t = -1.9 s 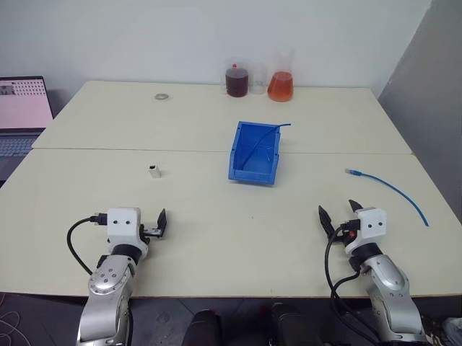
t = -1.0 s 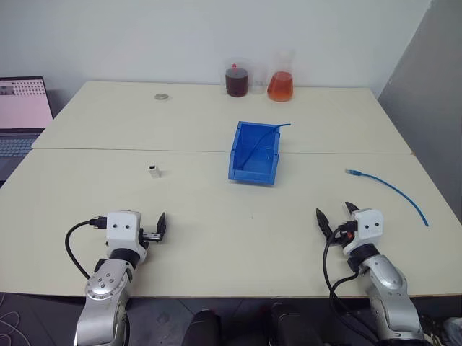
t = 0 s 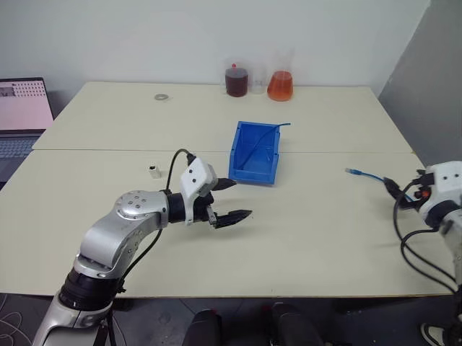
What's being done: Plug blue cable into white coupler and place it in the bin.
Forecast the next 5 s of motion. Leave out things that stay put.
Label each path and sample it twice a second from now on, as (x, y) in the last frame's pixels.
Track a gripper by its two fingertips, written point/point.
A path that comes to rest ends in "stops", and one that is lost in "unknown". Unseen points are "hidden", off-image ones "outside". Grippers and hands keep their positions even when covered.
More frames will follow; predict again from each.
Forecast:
blue ethernet cable: (391, 188) (391, 187) (383, 190) (339, 202) (294, 214) (265, 223) (263, 224) (266, 224) (266, 224) (265, 221) (281, 198)
left gripper: (238, 182)/(253, 211) (248, 185)/(261, 215) (249, 190)/(260, 221) (221, 205)/(233, 234) (193, 220)/(206, 247) (177, 225)/(191, 251) (187, 224)/(199, 251) (202, 222)/(213, 250) (210, 223)/(218, 240) (216, 229)/(220, 237) (227, 217)/(230, 222)
right gripper: (383, 178)/(417, 170) (389, 193)/(410, 189) (387, 205)/(390, 203) (349, 212)/(351, 210) (311, 219)/(313, 216) (286, 225)/(287, 220) (289, 230)/(293, 207) (286, 247)/(287, 216) (283, 249)/(284, 216) (282, 240)/(285, 207) (274, 244)/(279, 213)

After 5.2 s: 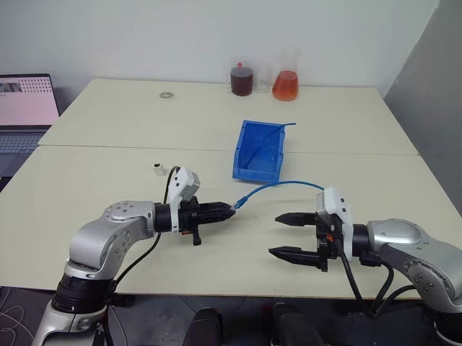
blue ethernet cable: (292, 184) (315, 183) (322, 188) (319, 189) (314, 189) (318, 187) (322, 183) (318, 178) (317, 177) (317, 177) (321, 179)
white coupler: (159, 169) (158, 170) (156, 170) (156, 170) (156, 170) (156, 170) (157, 169) (157, 169) (157, 169) (156, 169) (171, 184)
left gripper: (233, 207)/(236, 212) (243, 209)/(245, 215) (246, 214)/(247, 220) (245, 216)/(246, 223) (241, 220)/(242, 229) (229, 218)/(234, 232) (180, 194)/(205, 206) (132, 178)/(165, 177) (143, 175)/(171, 176) (148, 172)/(167, 172) (168, 185)/(176, 187)
right gripper: (269, 250)/(274, 219) (259, 234)/(266, 209) (249, 223)/(253, 201) (245, 223)/(248, 207) (247, 217)/(247, 211) (251, 211)/(252, 206) (258, 202)/(259, 197) (254, 197)/(255, 192) (252, 195)/(253, 190) (252, 195)/(253, 190) (255, 199)/(256, 194)

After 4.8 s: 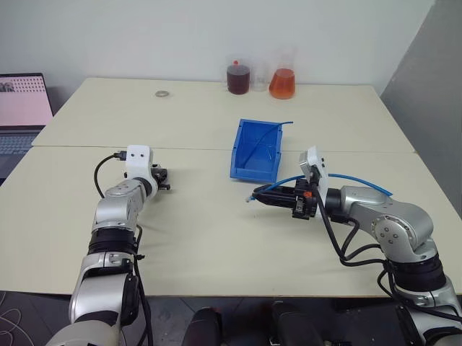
blue ethernet cable: (317, 177) (327, 184) (326, 192) (288, 186) (275, 187) (266, 188) (260, 186) (254, 188) (259, 184) (279, 171) (299, 158)
white coupler: (156, 169) (194, 205) (219, 229) (220, 230) (221, 230) (221, 231) (222, 231) (219, 233) (222, 228) (231, 211) (241, 194)
left gripper: (152, 172)/(160, 171) (194, 204)/(200, 212) (220, 225)/(225, 238) (221, 226)/(225, 240) (222, 226)/(226, 240) (223, 226)/(227, 241) (223, 227)/(227, 241) (221, 229)/(224, 243) (215, 224)/(220, 239) (203, 209)/(212, 226) (191, 193)/(204, 212)
right gripper: (252, 195)/(253, 190) (259, 206)/(260, 200) (258, 218)/(259, 212) (232, 218)/(233, 212) (224, 221)/(226, 216) (221, 225)/(222, 219) (220, 227)/(221, 221) (217, 229)/(218, 224) (220, 224)/(221, 218) (231, 206)/(233, 201) (242, 189)/(244, 184)

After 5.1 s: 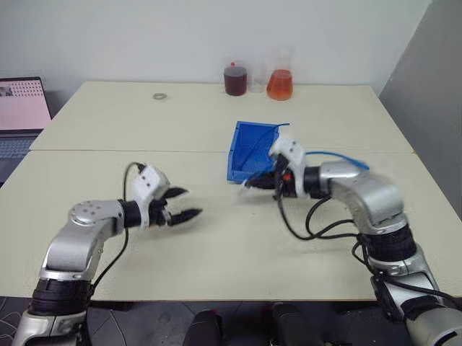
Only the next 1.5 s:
blue ethernet cable: (303, 155) (303, 115) (285, 127) (288, 134)
white coupler: (243, 190) (253, 149) (252, 162) (253, 163)
left gripper: (188, 190)/(203, 210) (190, 155)/(213, 173) (205, 152)/(227, 172) (209, 154)/(230, 174)
right gripper: (245, 185)/(246, 181) (256, 138)/(256, 134) (263, 138)/(262, 133) (282, 126)/(282, 120)

